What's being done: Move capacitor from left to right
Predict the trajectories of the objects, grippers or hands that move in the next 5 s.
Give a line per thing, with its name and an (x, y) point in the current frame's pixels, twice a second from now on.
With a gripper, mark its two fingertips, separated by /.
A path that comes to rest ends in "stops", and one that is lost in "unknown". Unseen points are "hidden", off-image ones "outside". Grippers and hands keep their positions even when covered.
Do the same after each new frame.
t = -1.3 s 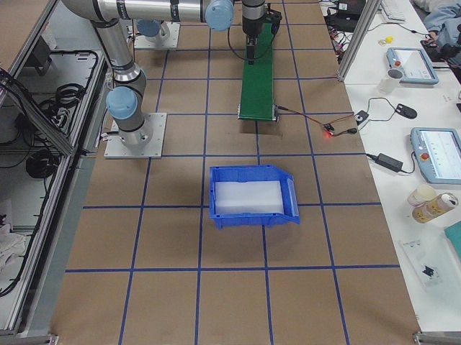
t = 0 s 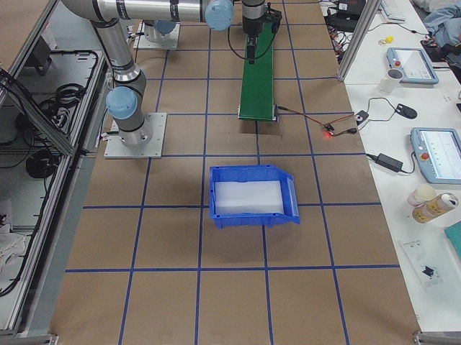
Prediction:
robot's left gripper: outside outside outside outside/(233, 0) outside/(233, 2) outside/(232, 1) outside outside (258, 6)/(257, 8) (258, 13)/(257, 14) (258, 16)/(257, 18)

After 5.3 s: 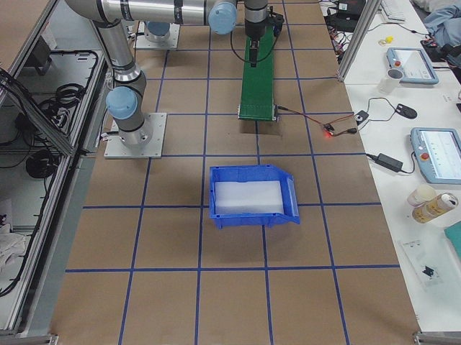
robot's left gripper: (257, 16)/(257, 19) (257, 6)/(255, 12) outside outside outside stops
robot's right gripper: (256, 52)/(253, 66) (259, 65)/(257, 79) (261, 78)/(259, 92) (254, 83)/(255, 97) (253, 82)/(254, 97) (253, 82)/(254, 97) (254, 83)/(254, 98) (254, 83)/(254, 97) (256, 82)/(255, 97) (256, 80)/(255, 95) (259, 79)/(257, 93)

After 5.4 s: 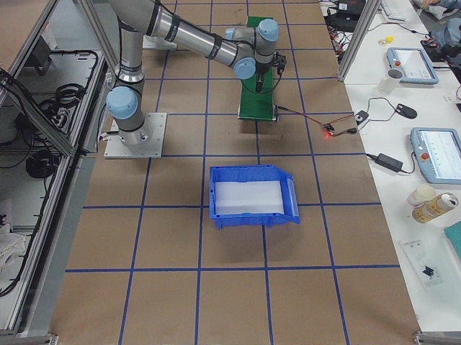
small dark capacitor: hidden hidden (256, 86) (256, 88) (256, 92) (257, 121) (257, 150) (258, 178) (258, 196) (251, 199) (246, 201)
robot's right gripper: (259, 77)/(257, 92) (259, 73)/(256, 88) (258, 74)/(255, 88) (257, 80)/(256, 92) (255, 88)/(255, 92) (264, 92)/(264, 97) (262, 125)/(264, 131) (255, 176)/(258, 183) (255, 191)/(257, 198) (252, 158)/(260, 178) (251, 87)/(257, 104)

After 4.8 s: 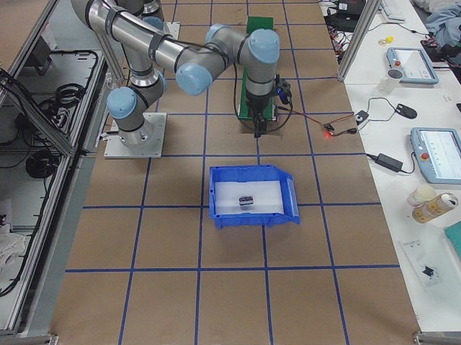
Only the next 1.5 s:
robot's right gripper: (251, 119)/(257, 138) (248, 58)/(251, 73) (242, 43)/(243, 57) (242, 41)/(243, 55)

